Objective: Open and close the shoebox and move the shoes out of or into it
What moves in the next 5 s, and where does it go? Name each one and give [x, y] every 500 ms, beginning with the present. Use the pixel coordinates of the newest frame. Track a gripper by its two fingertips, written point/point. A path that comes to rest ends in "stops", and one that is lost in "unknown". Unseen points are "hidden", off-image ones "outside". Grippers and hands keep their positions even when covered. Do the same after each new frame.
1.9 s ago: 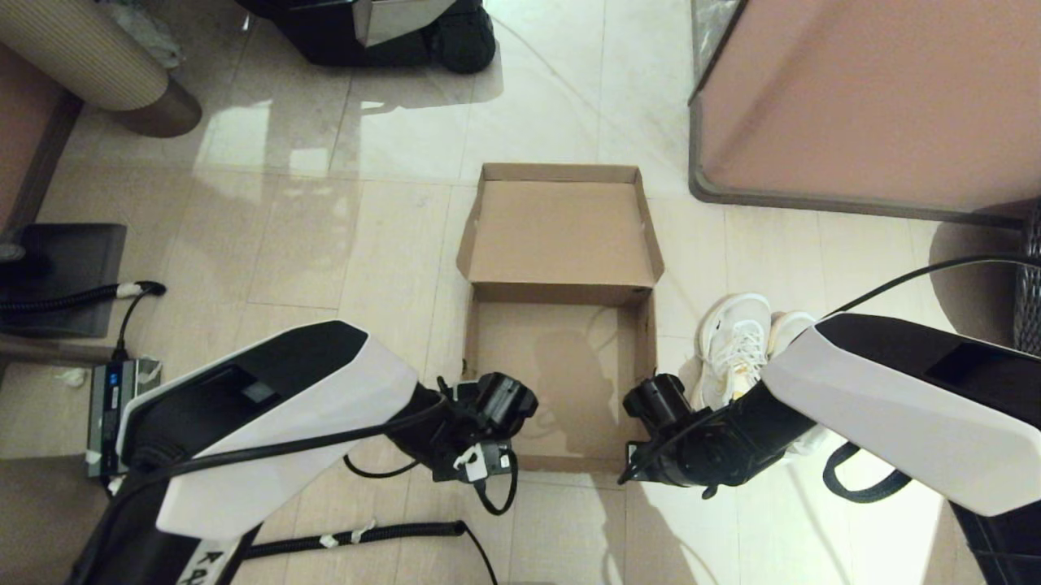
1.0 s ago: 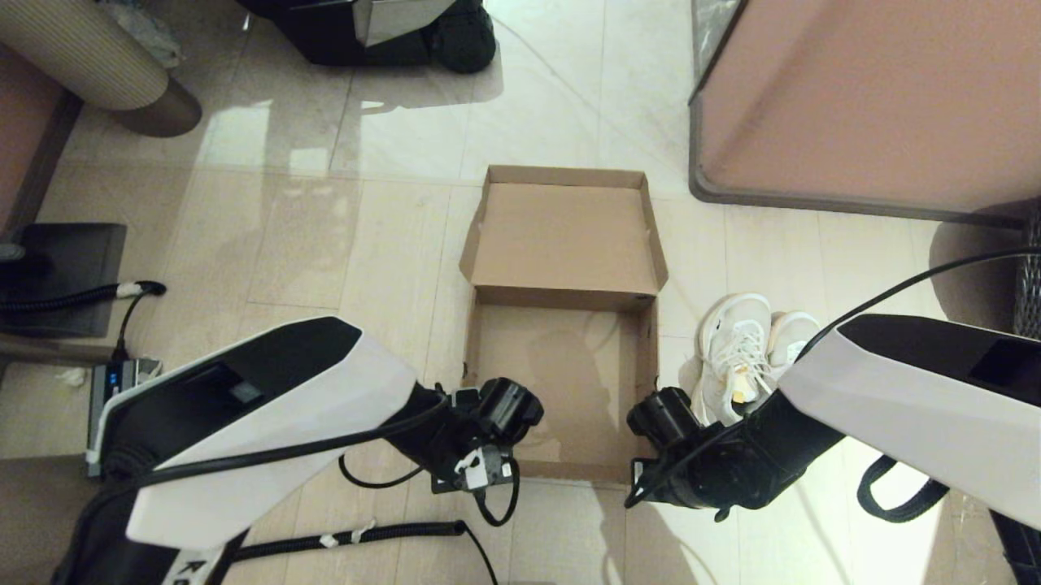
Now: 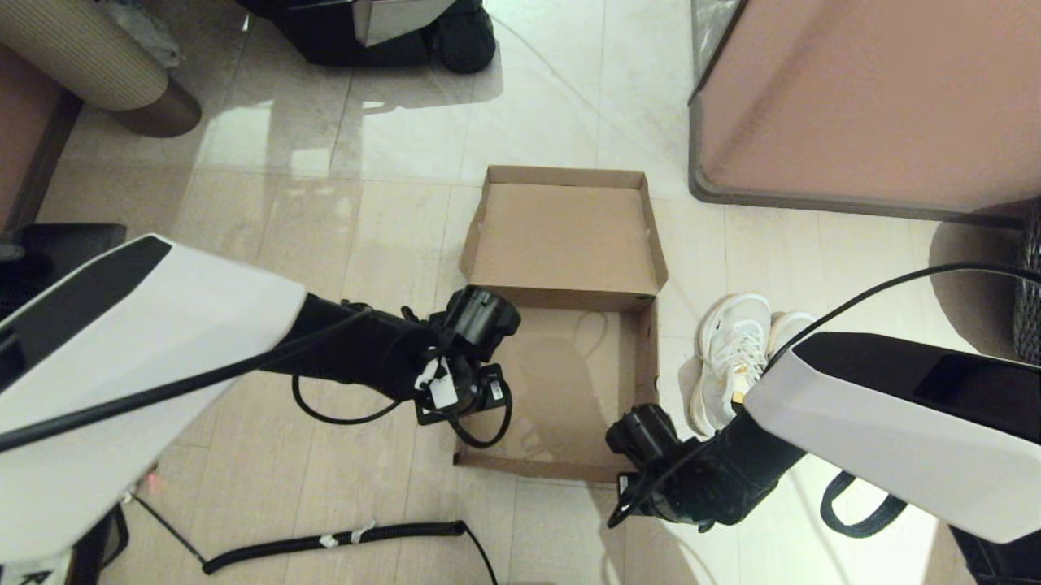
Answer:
robot's left gripper: [466, 402]/[468, 402] [430, 403]/[432, 403] [382, 441]/[385, 440] [363, 459]/[365, 459] [361, 482]/[363, 481] [398, 395]/[400, 394] [413, 325]/[415, 325] [415, 296]/[416, 295] [409, 320]/[411, 320] [381, 360]/[383, 360] [367, 359]/[369, 358]
robot's right gripper: [643, 494]/[645, 494] [648, 491]/[650, 491] [677, 440]/[679, 441] [669, 444]/[671, 444] [677, 482]/[679, 482] [653, 443]/[655, 444] [655, 331]/[657, 332] [719, 300]/[721, 301] [760, 355]/[766, 357] [795, 383]/[845, 403] [760, 391]/[813, 418]

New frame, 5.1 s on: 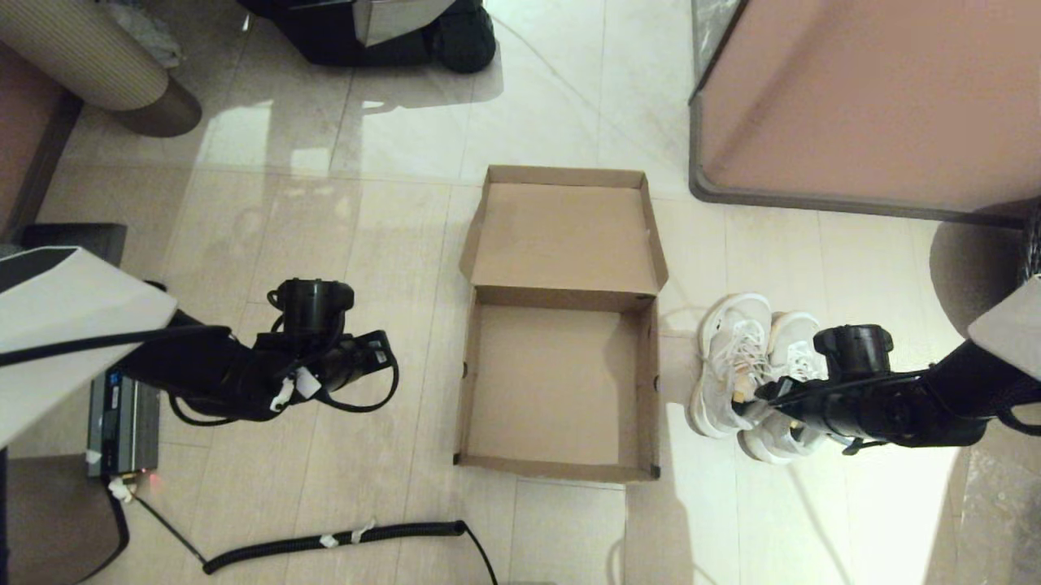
white sneaker: [734, 366] [734, 366] [740, 350] [748, 333] [728, 310] [628, 300] [545, 325] [520, 350] [527, 369] [520, 397] [523, 392]
white sneaker: [789, 388] [787, 388] [798, 376] [810, 362] [795, 344] [702, 338] [621, 359] [599, 374] [612, 382] [601, 408] [600, 399]
robot's left gripper: [366, 359]/[368, 358] [365, 359]/[367, 358] [368, 359]/[370, 358] [364, 359]/[366, 359] [347, 357]/[350, 357] [335, 366]/[338, 365] [320, 352]/[322, 351] [251, 413]/[254, 413] [238, 454]/[242, 453] [251, 417]/[254, 416] [255, 414]/[258, 413]
robot's right gripper: [757, 390]/[809, 417] [737, 393]/[788, 420] [743, 414]/[769, 427] [759, 402]/[777, 411] [755, 352]/[776, 362] [669, 332]/[690, 342] [571, 392]/[593, 398] [563, 407]/[585, 408] [569, 414]/[591, 415] [553, 443]/[572, 445] [551, 430]/[570, 431]

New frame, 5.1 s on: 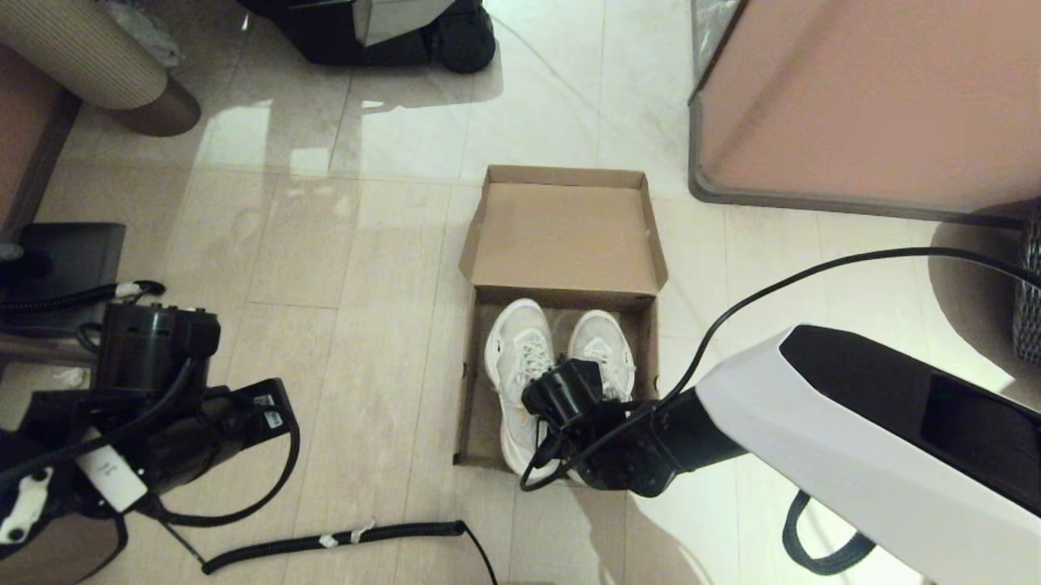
robot's left gripper: [255, 414]/[258, 412] [263, 420]/[266, 419] [261, 423]/[264, 421] [261, 426]/[264, 424] [259, 436]/[262, 435] [290, 390]/[293, 389] [354, 307]/[356, 306] [376, 293]/[378, 292] [363, 294]/[364, 292] [393, 295]/[394, 293] [415, 297]/[416, 295]
robot's right gripper: [553, 427]/[571, 428] [560, 411]/[577, 413] [555, 407]/[571, 408] [556, 409]/[572, 411] [545, 409]/[584, 414] [554, 400]/[609, 407] [642, 340]/[685, 355] [707, 314]/[708, 315] [710, 320]/[711, 321] [680, 287]/[681, 288] [679, 270]/[679, 271]

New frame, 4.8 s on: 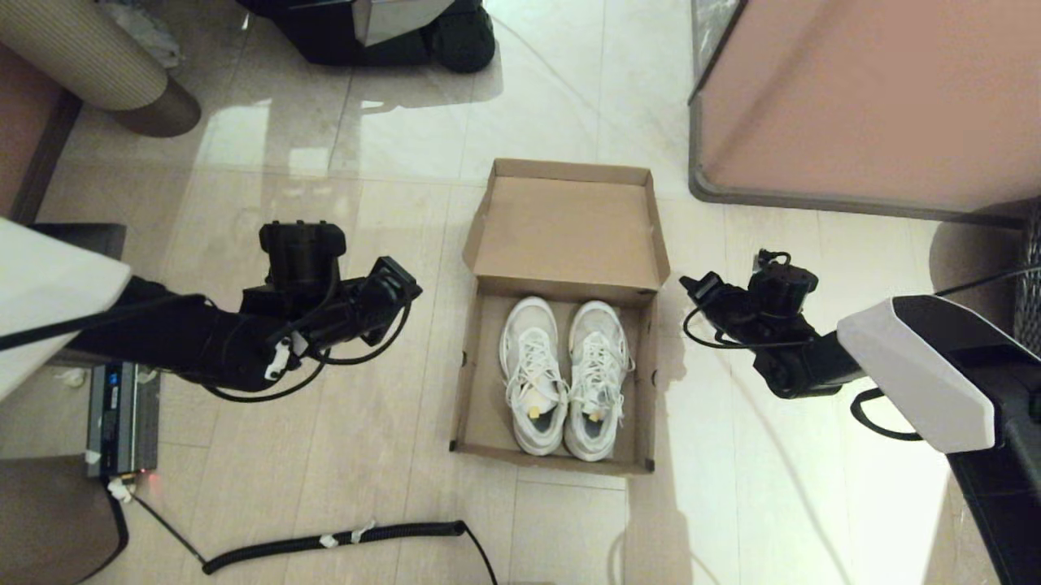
brown cardboard shoebox with hinged lid: [561, 315] [561, 315] [555, 319] [544, 325] [548, 332] [552, 353] [555, 372] [555, 372] [555, 372] [555, 369] [553, 354]
white sneaker: [534, 375] [533, 376] [527, 379] [519, 384] [522, 392] [527, 414] [530, 434] stops
white sneaker: [597, 380] [597, 380] [591, 384] [581, 390] [585, 396] [590, 416] [594, 434] stops
robot's left gripper: [414, 296]/[415, 295] [412, 296]/[414, 295] [420, 305]/[422, 304] [422, 320]/[424, 319] [432, 355]/[434, 354] [447, 394]/[449, 393] [434, 406]/[436, 405] [435, 399]/[437, 398] [447, 397]/[448, 396] stops
robot's right gripper: [681, 277]/[682, 278] [662, 274]/[662, 275] [641, 290]/[642, 291] [634, 297]/[635, 298] [634, 297]/[635, 298] [638, 319]/[638, 320] [653, 349]/[654, 350] [680, 301]/[680, 302] [647, 301]/[647, 302] [634, 293]/[634, 294] [631, 283]/[632, 285]

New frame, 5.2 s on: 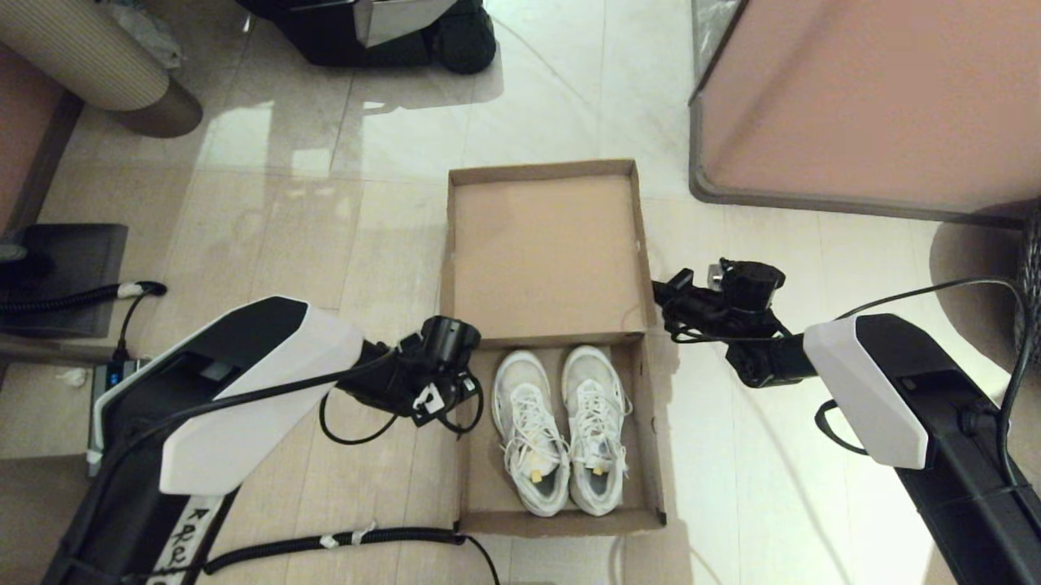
brown cardboard shoebox with hinged lid: [553, 348] [556, 361] [560, 369] [560, 366] [557, 352] [556, 349] [556, 350] [553, 360] [545, 388] stops
white sneaker: [532, 432] [533, 432] [535, 432] [535, 431] [542, 420] [544, 416] [544, 416] [536, 424] [516, 449] stops
white sneaker: [595, 431] [596, 431] [598, 431] [599, 429] [602, 407] [602, 400] [601, 400] [595, 413] [581, 453] stops
robot's right gripper: [638, 278]/[638, 280] [655, 266]/[654, 268] [655, 288]/[655, 289] [628, 304]/[629, 305] [633, 285]/[633, 287] [642, 279]/[642, 280] [638, 292]/[638, 293] [619, 301]/[619, 302] [632, 357]/[633, 358] [662, 338]/[663, 339] [640, 321]/[641, 322]

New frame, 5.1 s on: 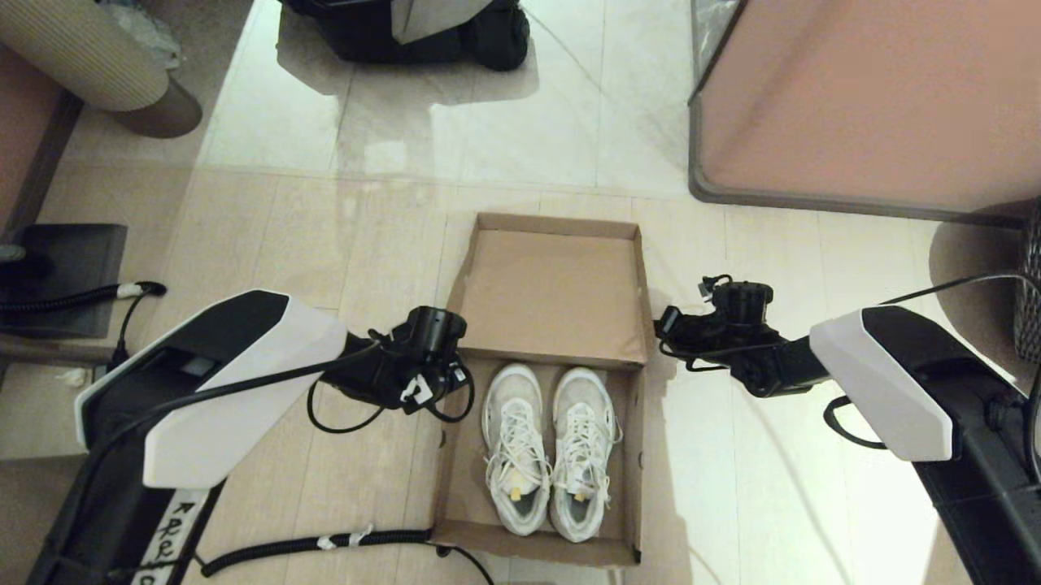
brown cardboard shoebox with hinged lid: [545, 388] [545, 380] [545, 370] [547, 348] [548, 344] [553, 344] [558, 348] [562, 354] [564, 357] [564, 360] [565, 366]
robot's left gripper: [439, 388]/[441, 387] [440, 389]/[442, 388] [442, 391]/[444, 390] [443, 391]/[445, 391] [443, 391]/[445, 390] [446, 391]/[447, 390] [447, 391]/[448, 390] [448, 383]/[450, 382] [436, 371]/[438, 370] [390, 367]/[393, 366] [408, 238]/[410, 237]
robot's right gripper: [637, 320]/[637, 321] [629, 305]/[630, 306] [628, 300]/[629, 301] [630, 283]/[630, 285] [633, 279]/[633, 280] [632, 271]/[632, 273] [633, 259]/[633, 261] [637, 247]/[637, 249] [652, 244]/[651, 246] [651, 247]/[650, 249] [654, 258]/[653, 260]

